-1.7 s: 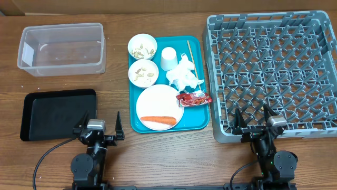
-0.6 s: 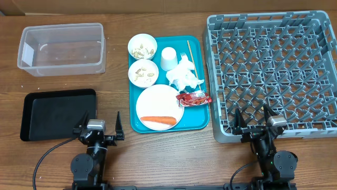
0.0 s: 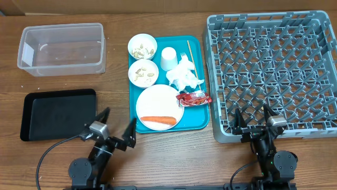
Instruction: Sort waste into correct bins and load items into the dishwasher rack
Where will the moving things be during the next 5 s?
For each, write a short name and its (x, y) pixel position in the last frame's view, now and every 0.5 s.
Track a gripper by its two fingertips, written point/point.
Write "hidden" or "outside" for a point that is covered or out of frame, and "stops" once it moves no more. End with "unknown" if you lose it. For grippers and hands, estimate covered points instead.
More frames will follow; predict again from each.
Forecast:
orange carrot: (159, 120) (159, 120) (159, 120) (159, 120) (159, 120) (160, 118) (161, 113) (128, 120) (96, 126) (63, 132) (62, 132)
robot's left gripper: (110, 108)/(134, 117) (124, 105)/(146, 115) (155, 108)/(178, 117) (151, 116)/(166, 97) (158, 124)/(171, 105) (160, 119)/(167, 110) (160, 115)/(162, 113) (89, 88)/(91, 85) (62, 135)/(65, 121) (74, 102)/(83, 86) (147, 74)/(166, 73)

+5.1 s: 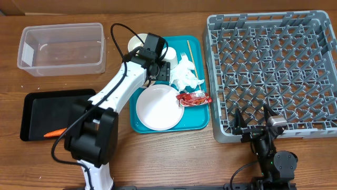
pale pink bowl: (143, 73) (143, 73) (122, 83) (101, 93) (81, 103) (72, 105) (68, 105) (88, 97) (125, 65) (143, 73) (142, 74)
robot's left gripper: (148, 72)/(166, 73) (148, 77)/(159, 79) (155, 76)/(155, 76) (106, 76)/(107, 76) (85, 88)/(85, 88) (62, 101)/(62, 101) (60, 99)/(60, 99) (80, 94)/(80, 94) (147, 65)/(147, 65) (154, 66)/(158, 66) (143, 50)/(160, 50)

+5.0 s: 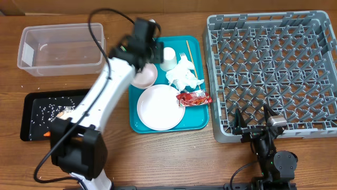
white bowl: hidden (142, 47) (142, 47) hidden hidden (103, 38) (90, 62) (73, 97) (75, 103) (63, 98) (85, 74)
robot's left gripper: (143, 50)/(160, 50) (142, 48)/(160, 47) (142, 48)/(158, 49) (145, 52)/(156, 54) (150, 50)/(150, 50) (138, 36)/(139, 36) (84, 52)/(84, 51) (78, 85)/(78, 85) (63, 97)/(63, 97) (52, 95)/(52, 95) (71, 90)/(71, 90)

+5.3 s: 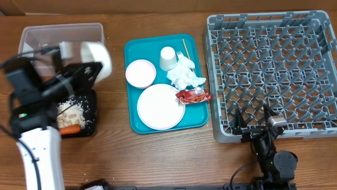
white bowl: (96, 61) (137, 34) (147, 46) (146, 48) (145, 49) (145, 49) hidden hidden (145, 49) stops
red wrapper: (193, 96) (193, 96) (193, 96) (193, 96) (193, 96) (193, 96) (183, 76) (168, 49) (76, 19) (71, 60) (72, 63)
robot's left gripper: (100, 64)/(100, 64) (144, 37)/(145, 37) (138, 44)/(150, 43) (155, 56)/(180, 61) (173, 84)/(194, 97) (171, 92)/(189, 105) (179, 95)/(184, 99) (186, 87)/(186, 87) (79, 37)/(79, 37) (74, 49)/(95, 36) (169, 75)/(192, 87)

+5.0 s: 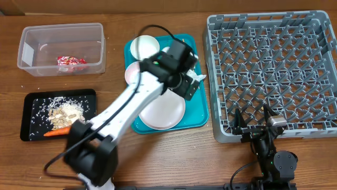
crumpled white napkin: (181, 70) hidden hidden hidden (181, 59) (134, 30) (74, 26) (63, 54) stops
robot's left gripper: (170, 77)/(192, 89) (173, 75)/(194, 84) (172, 78)/(191, 90) (181, 83)/(181, 83) (188, 75)/(188, 75) (109, 25)/(109, 25) (65, 47)/(82, 35) (94, 52)/(113, 40) (168, 66)/(192, 75) (169, 77)/(189, 87) (181, 82)/(185, 84)

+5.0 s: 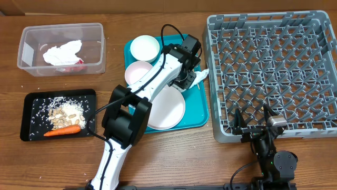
crumpled white napkin: (191, 80) (193, 74) (159, 57) (104, 56) (71, 55) stops
robot's left gripper: (181, 82)/(185, 84) (184, 75)/(184, 75) (102, 35)/(102, 35) (45, 55)/(68, 38) (53, 85)/(72, 63) (26, 124)/(31, 91) (24, 126)/(29, 93) stops
robot's right gripper: (237, 109)/(263, 105) (237, 109)/(263, 105) (237, 109)/(263, 105) (237, 109)/(263, 105) (237, 109)/(263, 105) (237, 108)/(263, 105) (225, 118)/(249, 102) (210, 142)/(226, 116) (227, 129)/(245, 106) (241, 119)/(263, 98) (229, 69)/(254, 67)

